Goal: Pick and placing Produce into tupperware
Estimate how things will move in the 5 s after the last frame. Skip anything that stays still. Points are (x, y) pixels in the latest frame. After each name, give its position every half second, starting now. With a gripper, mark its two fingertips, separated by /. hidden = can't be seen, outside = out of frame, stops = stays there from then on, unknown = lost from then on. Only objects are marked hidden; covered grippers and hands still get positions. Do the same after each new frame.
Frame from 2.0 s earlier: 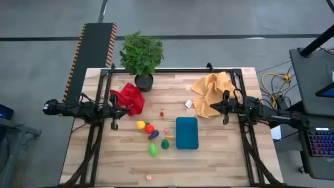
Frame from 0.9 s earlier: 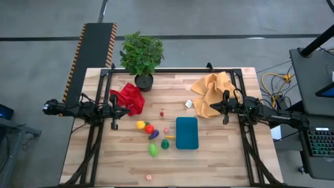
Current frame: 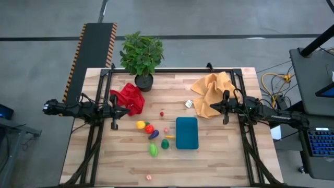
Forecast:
robot's left gripper: (131, 111)/(131, 111) (131, 111)/(131, 111) (131, 111)/(131, 111) (131, 111)/(131, 111) (131, 111)/(131, 111) (128, 106)/(128, 106) (131, 101)/(132, 104) (130, 92)/(133, 99) (135, 89)/(138, 95) (140, 103)/(142, 109) (139, 115)/(141, 120)
robot's right gripper: (210, 106)/(210, 106) (210, 106)/(210, 106) (210, 106)/(210, 106) (210, 106)/(210, 106) (210, 106)/(210, 106) (212, 101)/(212, 101) (215, 95)/(215, 93) (213, 93)/(214, 86) (207, 95)/(208, 88) (202, 97)/(204, 90) (202, 98)/(203, 91)

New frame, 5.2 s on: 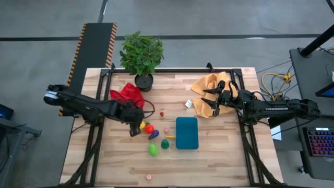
yellow toy pepper: (142, 125) hidden hidden (145, 124) (145, 124) (145, 124) (145, 124) (145, 123) hidden hidden (168, 119)
robot's left gripper: (140, 119)/(141, 125) (139, 122)/(140, 128) (140, 122)/(141, 127) (140, 117)/(142, 123) (142, 120)/(145, 129) (141, 121)/(144, 130) (142, 118)/(145, 127) (143, 120)/(144, 125) (142, 119)/(143, 124) (151, 117)/(152, 123) (168, 115)/(169, 121)

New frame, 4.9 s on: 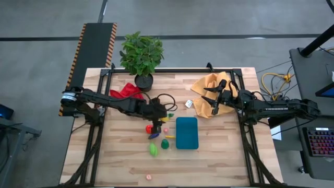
yellow toy pepper: (165, 118) (178, 121) (184, 122) (184, 122) (185, 124) stops
robot's left gripper: (166, 115)/(166, 121) (179, 117)/(179, 123) (184, 119)/(183, 125) (184, 118)/(183, 124) (184, 116)/(183, 126) (172, 109)/(173, 119) (165, 108)/(165, 117) (165, 109)/(164, 119) (164, 109)/(163, 118) (164, 112)/(164, 118) (164, 113)/(164, 118)

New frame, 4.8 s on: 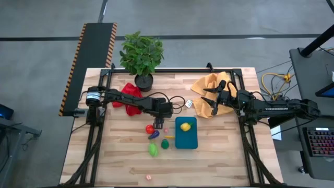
robot's left gripper: (164, 113)/(164, 118) (164, 113)/(164, 118) (163, 112)/(163, 118) (162, 113)/(163, 117) (163, 113)/(163, 116) (168, 111)/(168, 114) (179, 118)/(178, 121) (181, 120)/(181, 123) (181, 119)/(180, 124) (182, 118)/(181, 124) (174, 118)/(173, 125)

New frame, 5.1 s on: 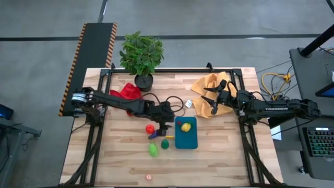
small pink toy fruit: hidden (166, 130) (166, 130) (166, 130) (166, 130) (166, 130) hidden (170, 128) (178, 125) (182, 124) (182, 124)
robot's left gripper: (173, 119)/(172, 126) (169, 123)/(169, 129) (167, 124)/(167, 131) (168, 126)/(168, 132) (169, 127)/(168, 133) (168, 128)/(167, 132) (167, 130)/(167, 131) (172, 127)/(172, 128) (181, 123)/(181, 125) (184, 120)/(184, 122) (183, 119)/(183, 121)

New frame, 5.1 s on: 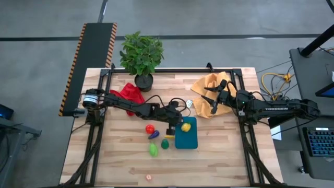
small pink toy fruit: (182, 124) (182, 124) (180, 135) stops
robot's left gripper: (183, 119)/(183, 121) (183, 120)/(183, 123) (184, 117)/(183, 125) (174, 113)/(173, 123) (161, 113)/(161, 123) (152, 121)/(153, 129) (148, 125)/(148, 133) (147, 121)/(148, 130) (145, 118)/(147, 129) (148, 119)/(150, 130) (149, 120)/(151, 131)

